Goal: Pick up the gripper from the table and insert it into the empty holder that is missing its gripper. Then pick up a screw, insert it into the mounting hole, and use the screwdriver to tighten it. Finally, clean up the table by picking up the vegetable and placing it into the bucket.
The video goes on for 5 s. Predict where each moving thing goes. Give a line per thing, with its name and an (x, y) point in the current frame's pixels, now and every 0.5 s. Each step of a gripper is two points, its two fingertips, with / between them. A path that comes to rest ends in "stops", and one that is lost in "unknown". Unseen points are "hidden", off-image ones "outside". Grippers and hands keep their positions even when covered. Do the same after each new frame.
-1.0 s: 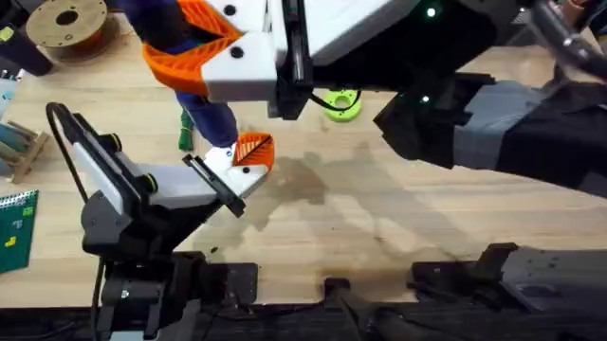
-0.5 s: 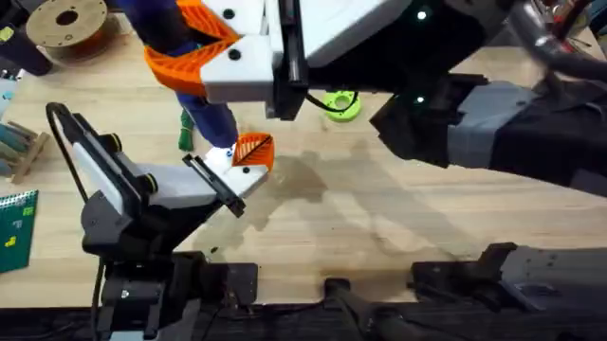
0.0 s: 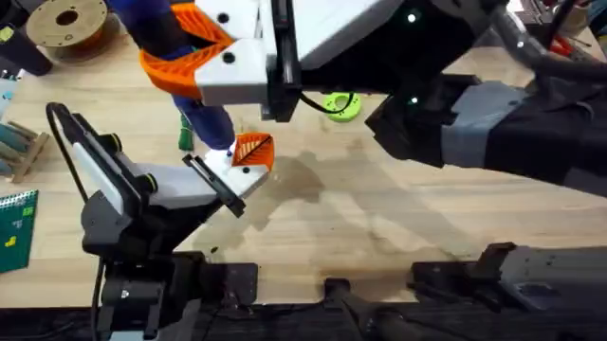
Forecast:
blue electric screwdriver: (176, 60) (175, 61) (175, 61) (142, 2) (283, 34) (403, 36) (405, 51) (407, 66) (408, 75) stops
left gripper: (269, 134)/(273, 137) (269, 134)/(273, 137) (269, 134)/(273, 137) (269, 134)/(273, 137) (269, 134)/(273, 137) (269, 134)/(273, 137) (269, 134)/(273, 137) (269, 134)/(273, 137) (265, 132)/(275, 139) (256, 127)/(278, 142) (246, 121)/(282, 145)
right gripper: (140, 51)/(169, 7) (140, 53)/(168, 9) (140, 54)/(168, 11) outside outside (376, 31)/(392, 8) (383, 57)/(394, 31) (389, 83)/(397, 55) (404, 94)/(419, 68) (430, 82)/(469, 66) (456, 70)/(520, 64)

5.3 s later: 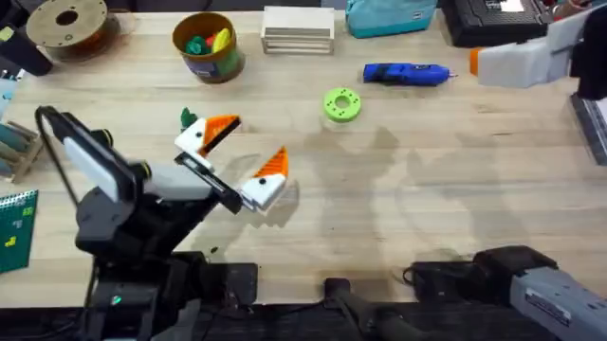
green toy vegetable: (188, 129) (188, 129) (188, 129) (188, 129) (188, 129) (183, 130) (171, 45) (175, 8) (188, 16) (189, 23) (188, 23)
left gripper: (240, 117)/(285, 147) (187, 118)/(247, 133) (135, 119)/(209, 119) (152, 129)/(203, 126) (173, 133)/(208, 130) (181, 131)/(193, 131) outside outside outside (159, 4)/(208, 9) outside

